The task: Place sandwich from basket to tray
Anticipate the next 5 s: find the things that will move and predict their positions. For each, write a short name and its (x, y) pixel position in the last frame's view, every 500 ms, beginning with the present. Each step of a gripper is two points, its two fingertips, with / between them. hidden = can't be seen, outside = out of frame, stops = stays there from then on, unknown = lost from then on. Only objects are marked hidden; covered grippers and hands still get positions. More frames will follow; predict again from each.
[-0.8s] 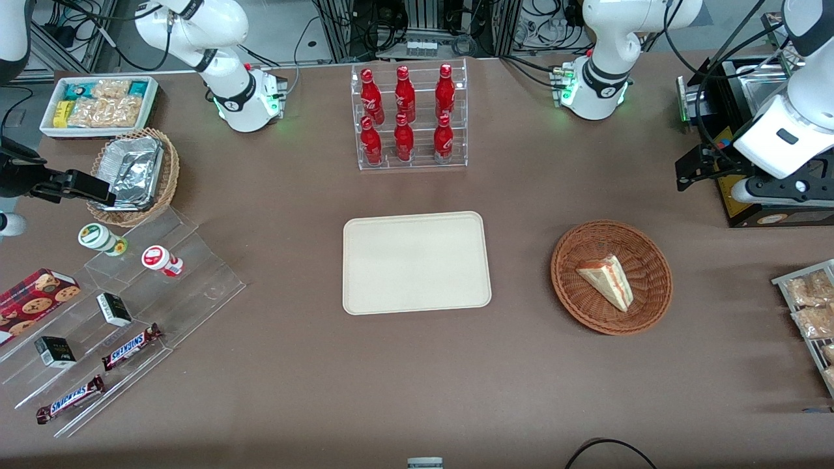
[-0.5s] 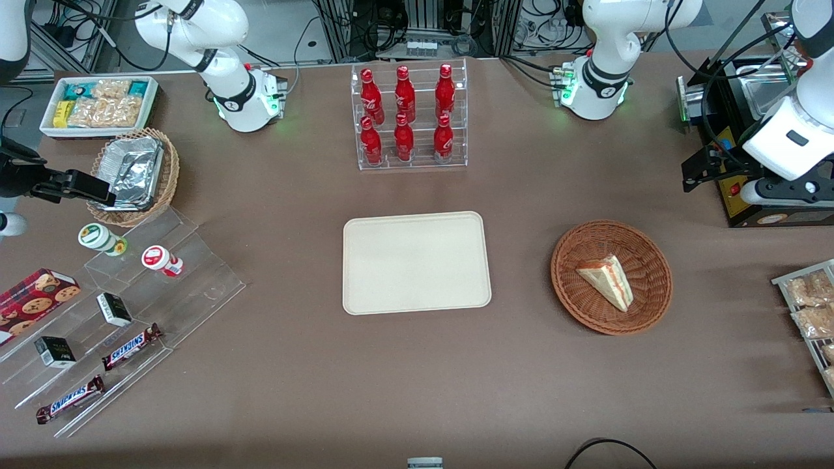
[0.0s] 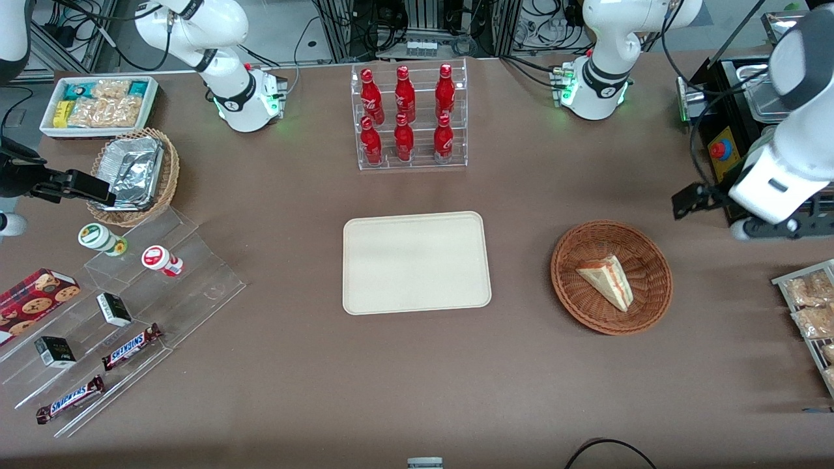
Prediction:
triangular sandwich: (607, 280) (607, 280) (607, 280) (607, 280) (607, 280) (609, 282) (599, 279) (531, 268) (460, 264) (419, 259) (414, 257)
gripper: (677, 215)/(728, 213) (636, 253)/(674, 239) (607, 265)/(639, 248) (596, 268)/(625, 250) (593, 273)/(619, 256) (601, 274)/(610, 268) (601, 262)/(607, 259) (521, 243)/(527, 241) (448, 236)/(454, 235) (415, 237)/(420, 237) (412, 238)/(417, 237)

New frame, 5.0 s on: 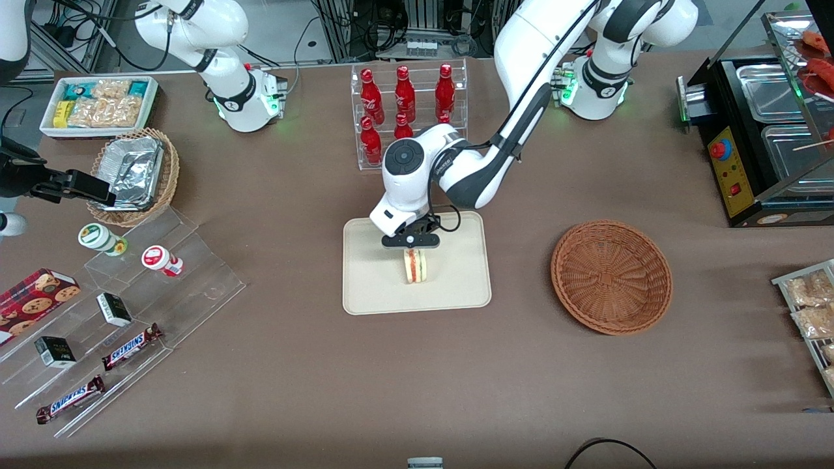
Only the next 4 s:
gripper: (412, 238)/(417, 237) (409, 239)/(423, 238) (391, 243)/(428, 241) (440, 238)/(483, 230) (530, 229)/(576, 219) (599, 222)/(648, 213) (664, 212)/(716, 206) (680, 188)/(733, 185) (685, 178)/(740, 175)

